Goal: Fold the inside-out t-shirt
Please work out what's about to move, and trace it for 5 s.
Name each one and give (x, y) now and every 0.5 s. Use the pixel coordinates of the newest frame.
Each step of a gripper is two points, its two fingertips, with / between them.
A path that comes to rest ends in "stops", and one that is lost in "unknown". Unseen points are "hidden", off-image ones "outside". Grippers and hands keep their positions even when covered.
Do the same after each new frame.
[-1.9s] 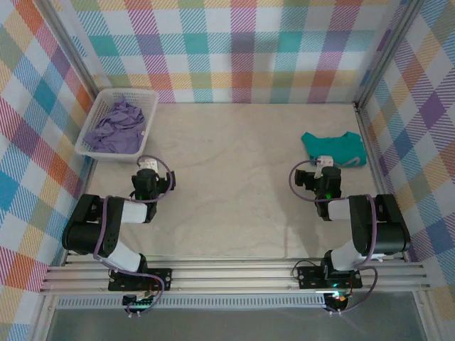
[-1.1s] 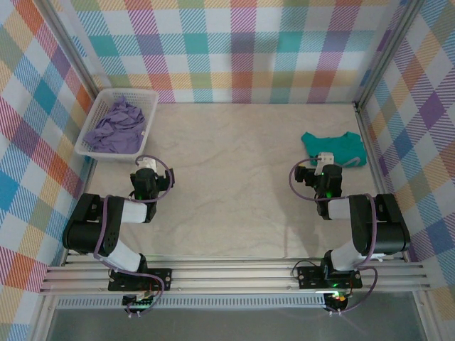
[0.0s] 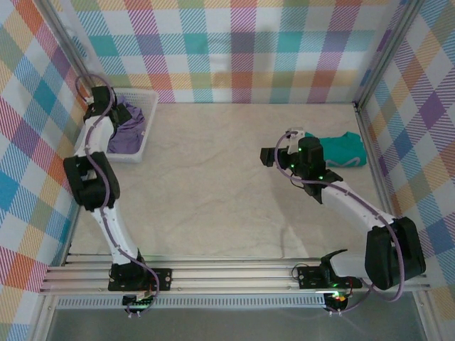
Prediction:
purple t-shirt: (118, 130) (118, 130) (120, 117) (185, 117) (212, 153) (223, 165) (217, 149) (213, 155) (218, 185) (226, 183) (233, 180)
robot's left gripper: (101, 129)/(122, 116) (114, 137)/(126, 132) (108, 91)/(108, 91) (165, 76)/(166, 75) (189, 149)/(212, 145) (188, 191)/(202, 187) (203, 152)/(203, 152) (170, 100)/(170, 100) (178, 163)/(196, 161) (151, 190)/(169, 180) (152, 184)/(169, 175)
robot's right gripper: (264, 149)/(286, 148) (264, 152)/(286, 151) (270, 144)/(295, 142) (282, 127)/(310, 124) (260, 186)/(281, 184) (240, 189)/(246, 190) (256, 137)/(257, 137) (271, 99)/(271, 99) (277, 151)/(291, 151) (203, 236)/(213, 223) (213, 233)/(213, 233)

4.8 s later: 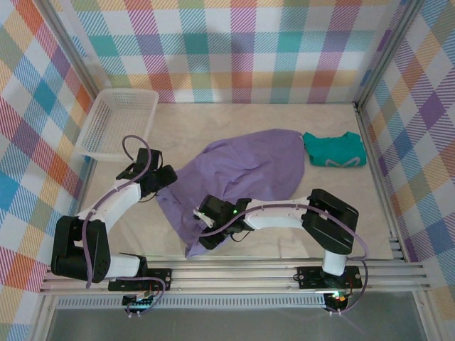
purple t-shirt: (231, 182) (237, 178) (243, 174) (245, 169) (228, 161) (211, 153) (222, 138) (226, 94) (245, 161) stops
robot's left gripper: (152, 185)/(170, 175) (155, 183)/(172, 174) (175, 196)/(192, 191) (190, 203)/(198, 202) (182, 135)/(182, 135) (147, 102)/(147, 102) (147, 49)/(147, 49) (153, 95)/(153, 95) (184, 196)/(199, 196) (241, 191)/(252, 199) (243, 175)/(253, 183)
robot's right gripper: (205, 241)/(214, 231) (228, 203)/(228, 202) (271, 178)/(271, 178) (272, 179)/(272, 179) (285, 127)/(285, 127) (310, 94)/(311, 94) (291, 47)/(291, 47) (296, 76)/(297, 76) (286, 178)/(296, 177) (290, 172)/(301, 173) (287, 173)/(298, 174)

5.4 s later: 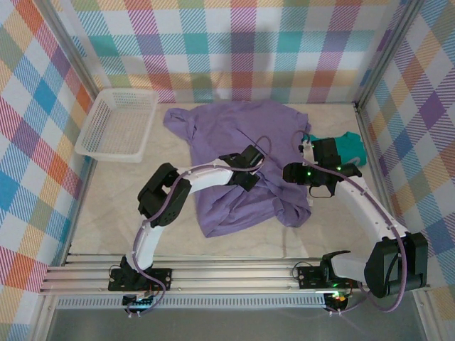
purple t-shirt: (245, 161) (248, 159) (249, 160) (250, 162) (246, 164) (244, 164) (242, 165) (239, 166) (236, 167) (232, 166) (227, 165)
robot's left gripper: (247, 178)/(247, 178) (239, 155)/(239, 155) (234, 157)/(234, 158) (240, 152)/(240, 152) (234, 151)/(234, 151) (235, 153)/(235, 153) (237, 153)/(237, 153) (243, 147)/(243, 147) (241, 147)/(241, 147) (238, 128)/(238, 128) (232, 123)/(232, 123)
robot's right gripper: (285, 174)/(296, 175) (247, 205)/(255, 200) (240, 187)/(248, 182) (245, 175)/(254, 170) (240, 173)/(250, 166) (247, 165)/(256, 160) (248, 162)/(256, 157) (240, 163)/(248, 158) (242, 153)/(250, 149) (238, 166)/(248, 160) (231, 167)/(242, 160)

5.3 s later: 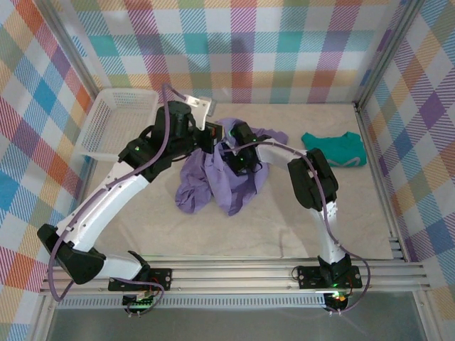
purple t-shirt: (225, 164) (225, 164) (223, 163) (225, 172) (228, 179) (229, 173) (225, 162) (235, 175) (235, 175) (233, 170) (233, 179)
robot's left gripper: (220, 127)/(221, 127) (179, 127)/(179, 127) (160, 140)/(160, 140) (186, 162)/(202, 158) (204, 164)/(218, 163) (218, 160)/(220, 160) (178, 149)/(178, 149) (186, 172)/(200, 170) (222, 178)/(234, 182) (206, 148)/(207, 148) (185, 145)/(185, 145)
robot's right gripper: (237, 164)/(237, 163) (236, 155)/(236, 155) (247, 139)/(247, 139) (245, 143)/(246, 143) (248, 148)/(248, 148) (248, 140)/(249, 140) (266, 123)/(266, 122) (264, 168)/(265, 168) (267, 170)/(267, 169) (276, 149)/(276, 149) (272, 180)/(273, 180)

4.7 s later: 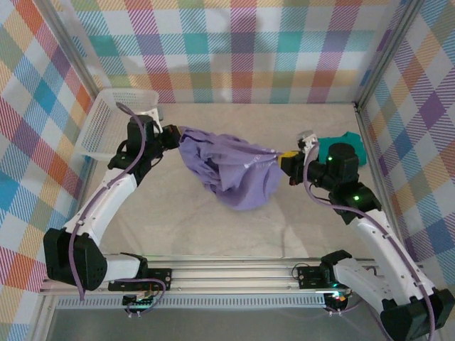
purple t-shirt: (232, 168) (234, 183) (234, 183) (234, 183) (235, 180) (242, 175) (246, 176) (254, 160) (264, 150) (248, 180) (238, 185)
robot's left gripper: (178, 131)/(178, 131) (188, 145)/(188, 145) (193, 146)/(193, 146) (194, 147)/(194, 147) (192, 145)/(192, 145) (200, 168)/(215, 168) (223, 177)/(231, 178) (245, 131)/(245, 131) (242, 124)/(242, 124) (197, 133)/(197, 133) (196, 135)/(196, 135)
robot's right gripper: (279, 156)/(279, 156) (275, 176)/(275, 176) (249, 193)/(261, 185) (219, 169)/(227, 160) (226, 150)/(227, 150) (235, 124)/(236, 124) (237, 128)/(238, 127) (279, 81)/(280, 81) (226, 53)/(229, 50) (234, 151)/(245, 145) (219, 201)/(228, 193)

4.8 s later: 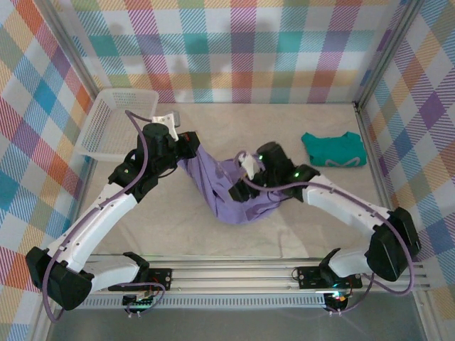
purple t-shirt: (238, 185) (239, 183) (243, 175) (243, 180) (243, 183) (244, 184) (247, 185) (249, 182) stops
robot's left gripper: (196, 135)/(196, 135) (196, 135)/(196, 135) (208, 139)/(208, 139) (195, 145)/(196, 145) (197, 147)/(197, 147) (187, 146)/(188, 146) (201, 171)/(216, 173) (221, 182)/(230, 183) (216, 185)/(223, 187) (230, 174)/(237, 175) (237, 172)/(238, 172)
robot's right gripper: (229, 191)/(239, 181) (225, 192)/(225, 192) (266, 140)/(267, 140) (251, 182)/(255, 178) (230, 190)/(237, 173) (233, 166)/(233, 166) (234, 165)/(234, 165) (241, 155)/(242, 155) (248, 149)/(248, 149) stops

